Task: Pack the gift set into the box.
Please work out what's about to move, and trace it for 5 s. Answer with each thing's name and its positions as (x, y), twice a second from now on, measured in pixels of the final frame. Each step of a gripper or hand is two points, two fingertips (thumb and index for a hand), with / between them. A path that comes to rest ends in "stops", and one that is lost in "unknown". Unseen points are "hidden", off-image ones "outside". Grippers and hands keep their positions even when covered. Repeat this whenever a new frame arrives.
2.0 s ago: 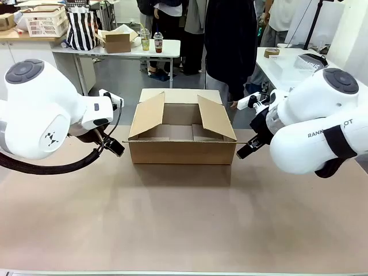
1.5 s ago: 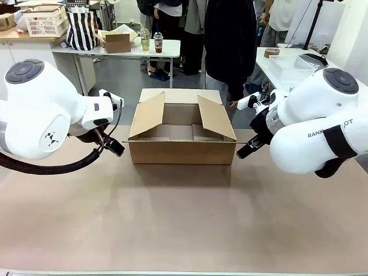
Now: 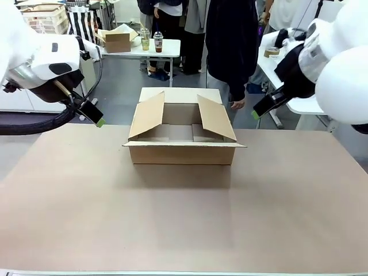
gray zippered pouch: hidden (312, 63) (312, 63) (312, 63) (312, 63) (312, 63) (304, 61) (294, 58) (285, 58) (281, 63) (281, 63)
hand on the right: outside outside outside outside (289, 40)/(295, 38) (298, 51)/(304, 49) (294, 52)/(301, 50) (287, 49)/(294, 48) (280, 50)/(287, 49) (276, 56)/(283, 55) (275, 57)/(283, 56)
robot's left gripper: (102, 124)/(80, 110) (75, 100)/(71, 101) (21, 72)/(22, 93) (35, 82)/(35, 98) (44, 71)/(37, 83) (139, 79)/(113, 78) (158, 94)/(132, 88) (156, 87)/(129, 82) (182, 98)/(157, 90) (175, 110)/(152, 100) (166, 119)/(144, 108)
robot's right gripper: (277, 105)/(253, 115) (295, 96)/(288, 75) (348, 80)/(357, 41) (340, 80)/(347, 41) stops

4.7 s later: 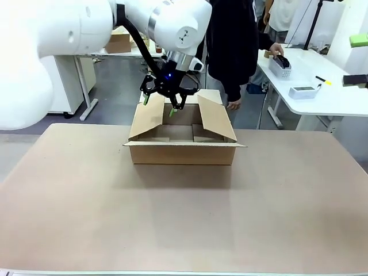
white digital clock: (302, 93) (302, 93) (302, 93) (302, 93) (307, 85) (305, 61) (286, 32) (292, 40) (296, 65) hidden hidden
hand on the left: (240, 106)/(233, 110) (240, 106)/(234, 110) (253, 96)/(248, 102) (293, 76)/(291, 82) (308, 83)/(305, 89) (306, 62)/(305, 68) (290, 33)/(294, 37) (295, 41)/(298, 46) (304, 60)/(301, 67) (301, 62)/(298, 68) (302, 64)/(299, 69)
hand on the right: (275, 56)/(282, 56) (275, 57)/(283, 56) outside outside outside outside outside (282, 36)/(287, 34) outside outside outside
robot's left gripper: (170, 116)/(148, 105) (164, 121)/(142, 109) (147, 112)/(124, 99) (133, 109)/(108, 98) (133, 109)/(106, 106) (133, 108)/(107, 113) (122, 116)/(98, 125) (123, 113)/(102, 124) stops
robot's right gripper: (342, 81)/(349, 42) (342, 81)/(350, 42) (342, 81)/(350, 42) (342, 81)/(350, 42) (342, 81)/(350, 42) (342, 81)/(350, 42) (342, 81)/(350, 41) (342, 81)/(350, 41) (339, 75)/(342, 38) (256, 86)/(228, 79) (252, 97)/(224, 100)

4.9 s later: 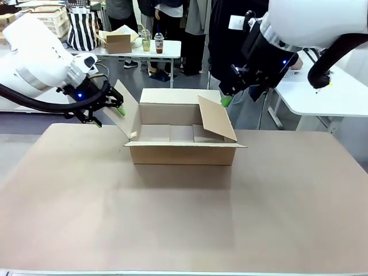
hand on the left: (302, 64)/(299, 69) outside outside outside outside outside (327, 75)/(332, 76) outside outside (299, 64)/(295, 68) outside
robot's right gripper: (251, 99)/(223, 103) (258, 83)/(225, 76) (224, 116)/(195, 118) (229, 116)/(201, 119) (215, 114)/(190, 119) (222, 111)/(199, 119) (238, 103)/(213, 111) (264, 100)/(236, 106) (259, 102)/(231, 108) (263, 109)/(237, 108) (266, 121)/(243, 114)

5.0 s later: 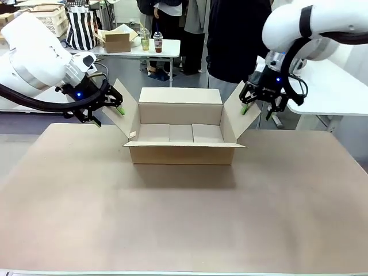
white plastic basket: (285, 67) (285, 67) (285, 67) (285, 67) (285, 67) (278, 63) (265, 65) (233, 63) (203, 60) (185, 76) (184, 108)
gray zippered pouch: hidden (278, 64) (278, 64) hidden hidden hidden (258, 59) (233, 58) (206, 53) (192, 68) (190, 100)
white digital clock: hidden hidden hidden hidden hidden hidden (273, 63) (247, 66) (217, 66) (203, 83) (201, 117)
yellow and black highlighter: hidden hidden hidden hidden hidden hidden (256, 69) (224, 69) (191, 65) (174, 81) (172, 114)
white pen: hidden hidden hidden hidden hidden hidden hidden hidden (179, 61) (160, 77) (158, 111)
hand on the left: outside outside outside outside (284, 55)/(285, 61) (277, 59)/(275, 64) (256, 62)/(253, 67) (211, 56)/(209, 63) (170, 49)/(168, 55) (149, 63)/(143, 67) (148, 97)/(141, 103)
hand on the right: outside outside outside outside outside (265, 48)/(269, 49) (270, 52)/(275, 51) (254, 53)/(259, 55) (232, 49)/(237, 55) (224, 65)/(229, 71) (221, 98)/(226, 103)

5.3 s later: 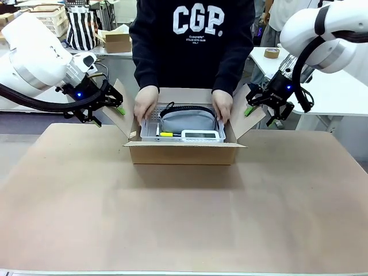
hand on the left: (147, 118)/(140, 124) (147, 122)/(141, 129) (161, 100)/(154, 106) outside outside outside outside outside (129, 110)/(127, 116) (133, 109)/(130, 115) (140, 108)/(136, 112)
hand on the right: (219, 118)/(225, 122) (218, 122)/(224, 126) (223, 106)/(228, 111) outside outside outside outside (238, 112)/(240, 117) (242, 107)/(245, 113) (237, 106)/(240, 111) (225, 108)/(229, 112)
robot's left gripper: (124, 114)/(101, 125) (124, 114)/(101, 125) (124, 114)/(101, 125) (124, 114)/(101, 125) (124, 114)/(101, 125) (124, 114)/(101, 125) (125, 96)/(104, 110) (37, 1)/(47, 46) outside/(18, 77) outside/(10, 61) outside/(11, 64)
robot's right gripper: (267, 127)/(246, 116) (267, 127)/(246, 116) (267, 127)/(246, 116) (267, 127)/(246, 116) (267, 127)/(246, 116) (267, 127)/(246, 116) (267, 118)/(246, 104) (322, 66)/(319, 24) (360, 75)/outside (357, 68)/(365, 22) (358, 69)/(365, 23)

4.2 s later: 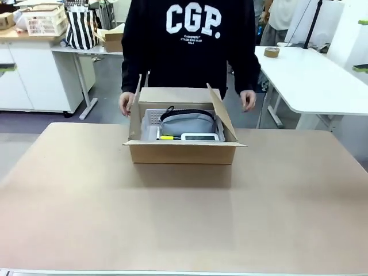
brown cardboard box: (182, 132) (182, 132) (182, 132) (182, 132) (182, 132) (182, 132) (182, 132) (182, 132) (182, 135) (184, 145) (185, 150)
hand on the left: (129, 110)/(127, 116) (136, 108)/(132, 114) (142, 107)/(138, 111) (145, 106)/(140, 110) (147, 106)/(136, 112) (160, 109)/(152, 114) (164, 111)/(162, 122) (170, 116)/(171, 131) (175, 122)/(162, 135) (168, 120)/(145, 132) (164, 110)/(146, 124)
hand on the right: (244, 105)/(247, 111) (232, 107)/(236, 112) (221, 108)/(225, 112) (217, 108)/(221, 112) (215, 108)/(228, 113) (181, 103)/(190, 115) (181, 103)/(191, 115) (181, 103)/(191, 114) (191, 102)/(189, 107) (199, 114)/(210, 118) (196, 111)/(215, 122)

